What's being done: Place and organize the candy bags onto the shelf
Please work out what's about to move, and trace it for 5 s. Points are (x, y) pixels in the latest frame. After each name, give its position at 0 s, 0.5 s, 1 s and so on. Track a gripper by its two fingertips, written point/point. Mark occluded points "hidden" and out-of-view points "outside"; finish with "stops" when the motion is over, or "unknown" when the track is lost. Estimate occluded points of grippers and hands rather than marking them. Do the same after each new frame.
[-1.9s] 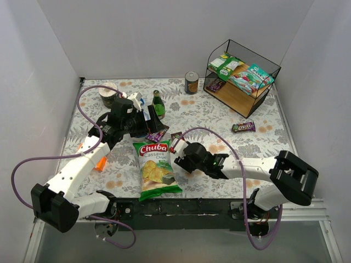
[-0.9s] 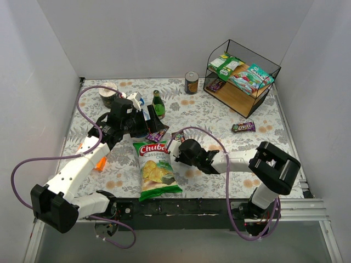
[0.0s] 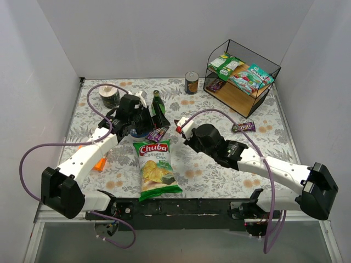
dark M&M's candy bag: hidden hidden (216, 98) (224, 95) (221, 89) (222, 87) (223, 87) (223, 87) (224, 90) hidden hidden
robot's left gripper: (153, 129)/(169, 123) (148, 119)/(165, 113) (152, 119)/(169, 113) (154, 117)/(171, 111) (151, 115)/(169, 109) (151, 114)/(169, 109) (150, 114)/(168, 108) (150, 115)/(168, 109) (149, 115)/(168, 110) (147, 116)/(165, 111) (156, 120)/(172, 117)
robot's right gripper: (189, 137)/(189, 137) (209, 108)/(209, 108) (211, 102)/(211, 102) (222, 100)/(222, 100) (220, 92)/(220, 92) (222, 94)/(222, 94) (220, 94)/(221, 93) (219, 94)/(222, 92) (211, 93)/(216, 90) (204, 93)/(218, 84) (215, 125)/(232, 121)

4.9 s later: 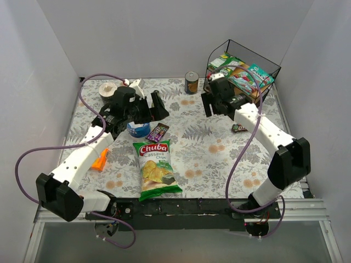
purple M&M's candy bag: (243, 127) hidden hidden (243, 127) (243, 127) (243, 127) (243, 127) (229, 130) hidden hidden (232, 99)
robot's left gripper: (151, 117)/(169, 114) (159, 129)/(174, 125) (159, 129)/(174, 124) (156, 130)/(172, 125) (156, 129)/(172, 124) (156, 130)/(172, 125) (155, 130)/(171, 125) (154, 128)/(170, 123) (150, 118)/(167, 113) stops
robot's right gripper: (210, 111)/(227, 106) (221, 134)/(235, 131) (225, 131)/(236, 126) (228, 128)/(238, 123) (229, 128)/(236, 126) (232, 127)/(234, 127) (234, 127)/(234, 127) (219, 131)/(219, 131) (220, 117)/(220, 117) (225, 98)/(225, 98) (235, 92)/(235, 92)

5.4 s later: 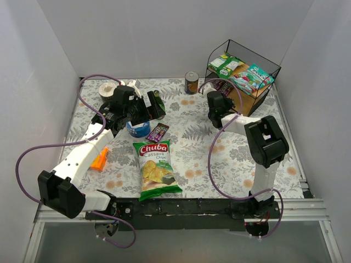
purple M&M's candy bag: (230, 105) (232, 105) (233, 104) (231, 101) (232, 98) (232, 95) stops
robot's left gripper: (148, 119)/(165, 113) (148, 119)/(165, 113) (147, 120)/(165, 114) (147, 118)/(164, 112) (147, 119)/(165, 113) (148, 119)/(165, 113) (148, 120)/(166, 114) (148, 120)/(166, 114) (147, 119)/(164, 113) (139, 135)/(156, 129) (144, 134)/(153, 130)
robot's right gripper: (231, 100)/(231, 100) (229, 103)/(229, 103) (227, 108)/(227, 108) (224, 108)/(224, 108) (225, 104)/(225, 104) (226, 100)/(226, 100) (226, 103)/(227, 102) (224, 104)/(228, 99) (217, 106)/(223, 101) (193, 114)/(202, 110) (185, 128)/(192, 125)

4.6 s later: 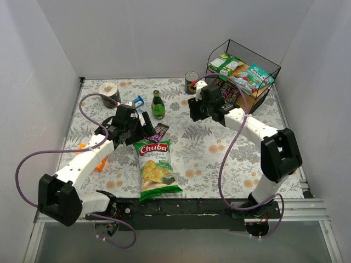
purple M&M's candy bag: (157, 133) (157, 133) (157, 133) (157, 133) (157, 133) (157, 132) (156, 132) (156, 132) (156, 133) (157, 133) (173, 130)
robot's left gripper: (139, 139)/(155, 133) (145, 135)/(153, 131) (145, 137)/(153, 133) (139, 129)/(150, 123) (134, 129)/(149, 121) (132, 129)/(148, 120) (131, 131)/(147, 122) (131, 131)/(147, 122) (130, 130)/(147, 121) stops
robot's right gripper: (191, 116)/(199, 112) (185, 128)/(192, 125) (186, 128)/(193, 125) (173, 131)/(182, 130) (164, 131)/(173, 133) (164, 126)/(167, 127) (167, 127)/(167, 127) (165, 128)/(170, 128) (154, 125)/(164, 123) (159, 127)/(170, 125) (181, 126)/(192, 125)

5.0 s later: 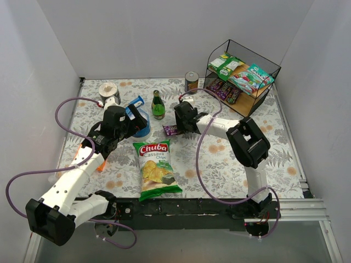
purple M&M's candy bag: (174, 130) (180, 134) (180, 136) (193, 115) hidden hidden hidden hidden hidden hidden (241, 113)
robot's right gripper: (182, 127)/(192, 125) (189, 133)/(196, 132) (190, 134)/(190, 134) (203, 111)/(203, 111) (234, 98)/(234, 98) (251, 94)/(251, 94) (247, 102)/(247, 102) (245, 105)/(245, 105) (246, 100)/(246, 100) (244, 105)/(244, 105) (239, 113)/(239, 113)

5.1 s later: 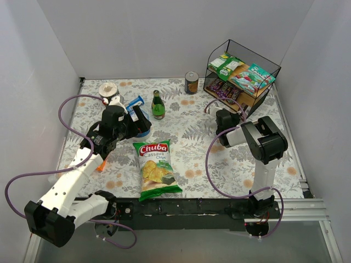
purple M&M's candy bag: (241, 113) (241, 112) (240, 108) (240, 105) (241, 103) (243, 101) stops
robot's right gripper: (239, 115)/(239, 115) (237, 116)/(237, 116) (234, 107)/(234, 107) (236, 109)/(236, 109) (235, 105)/(235, 105) (237, 104)/(237, 104) (239, 108)/(241, 107) (240, 108)/(240, 107) (239, 103)/(239, 103) (236, 109)/(239, 107) (217, 94)/(227, 88)

